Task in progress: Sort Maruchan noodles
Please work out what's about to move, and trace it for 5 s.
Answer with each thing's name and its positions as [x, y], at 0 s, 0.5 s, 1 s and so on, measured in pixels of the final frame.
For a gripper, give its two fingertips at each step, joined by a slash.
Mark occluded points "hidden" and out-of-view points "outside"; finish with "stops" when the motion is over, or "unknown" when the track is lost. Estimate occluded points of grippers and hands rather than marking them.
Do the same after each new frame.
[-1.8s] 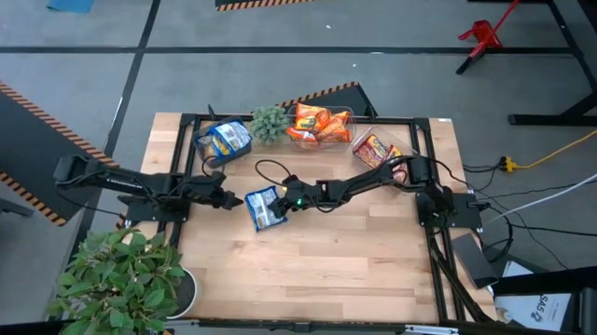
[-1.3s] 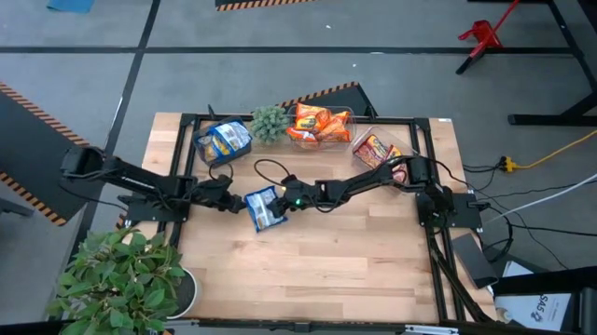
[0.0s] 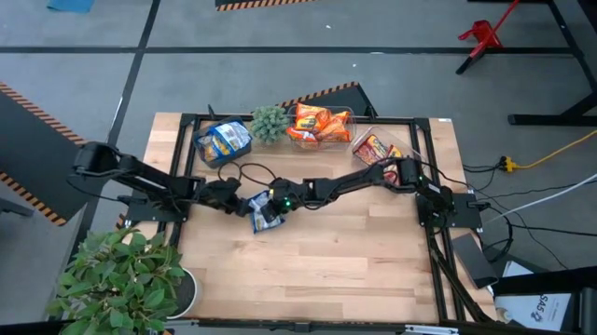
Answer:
blue and white snack packet: [265, 211] [258, 199] [248, 180] [230, 141] [220, 137] [219, 133] stops
robot's left gripper: [252, 209]/[256, 211] [253, 215]/[255, 216] [249, 207]/[248, 207] [225, 174]/[218, 173] [209, 158]/[201, 158] [228, 151]/[226, 151] [217, 148]/[221, 147] [212, 146]/[216, 144] [211, 144]/[215, 142] [221, 141]/[225, 140] [215, 138]/[220, 137]
robot's right gripper: [263, 209]/[264, 208] [263, 207]/[264, 206] [249, 186]/[250, 186] [238, 138]/[239, 138] [223, 126]/[224, 126] [222, 129]/[223, 128] [221, 129]/[225, 125] [219, 132]/[222, 128] [220, 133]/[222, 131] [222, 124]/[225, 122] [220, 132]/[222, 131]

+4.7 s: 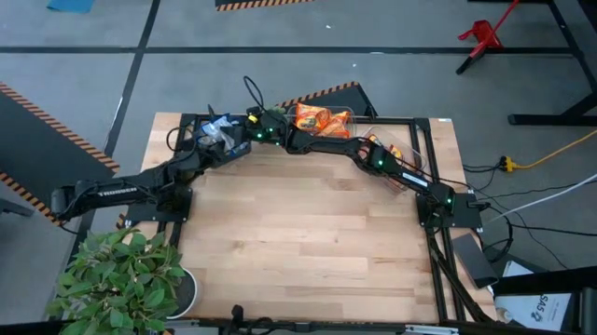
robot's left gripper: [221, 142]/[226, 141] [209, 135]/[214, 133] [204, 133]/[210, 131] [223, 142]/[228, 142] [218, 151]/[223, 151] [213, 142]/[219, 142] [222, 136]/[226, 136] [196, 150]/[190, 157] [206, 140]/[206, 146] [209, 149]/[209, 153] [220, 153]/[220, 157]
robot's right gripper: [222, 126]/[225, 124] [220, 134]/[222, 132] [226, 139]/[230, 137] [224, 136]/[228, 133] [223, 138]/[226, 136] [221, 146]/[223, 143] [222, 130]/[224, 126] [293, 119]/[284, 115] [391, 125]/[382, 117] [398, 167]/[391, 161] [386, 202]/[378, 196]

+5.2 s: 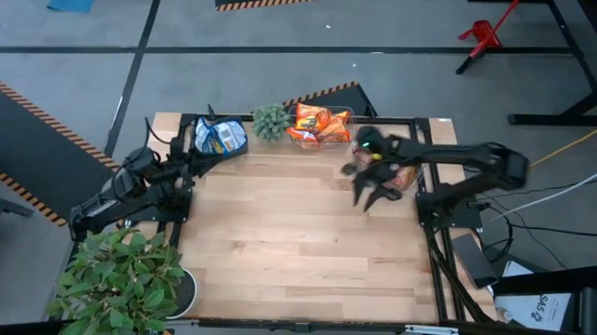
robot's left gripper: [221, 155]/[220, 159] [222, 160]/[221, 164] [222, 168]/[220, 172] [217, 190]/[212, 195] [219, 184]/[215, 190] [224, 194]/[220, 199] [232, 190]/[229, 197] [231, 193]/[228, 200] [230, 195]/[226, 201] [234, 194]/[231, 201] [236, 191]/[233, 197]
robot's right gripper: [367, 210]/[359, 205] [307, 228]/[297, 226] [271, 200]/[263, 195] [337, 166]/[333, 157] [438, 165]/[434, 155] [379, 174]/[378, 166] [371, 184]/[369, 176] [408, 171]/[405, 162] [376, 175]/[377, 168] [377, 161]/[379, 154] [377, 160]/[380, 154]

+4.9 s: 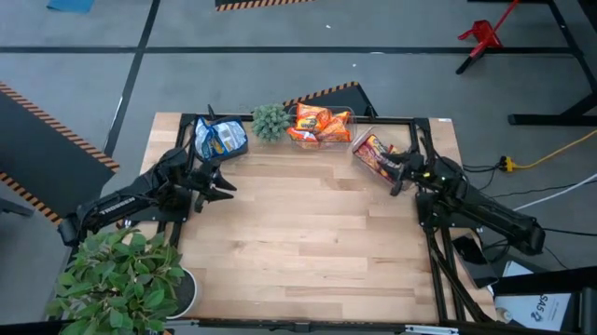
robot's left gripper: [236, 191]/[233, 197] [238, 188]/[236, 194] [231, 183]/[228, 188] [233, 181]/[234, 188] [232, 210]/[229, 217] [235, 204]/[231, 211] stops
robot's right gripper: [376, 162]/[379, 155] [375, 164]/[378, 157] [375, 166]/[377, 159] [376, 166]/[378, 159] [375, 168]/[377, 161] [375, 169]/[377, 162] [379, 200]/[376, 192] [388, 214]/[383, 208] stops

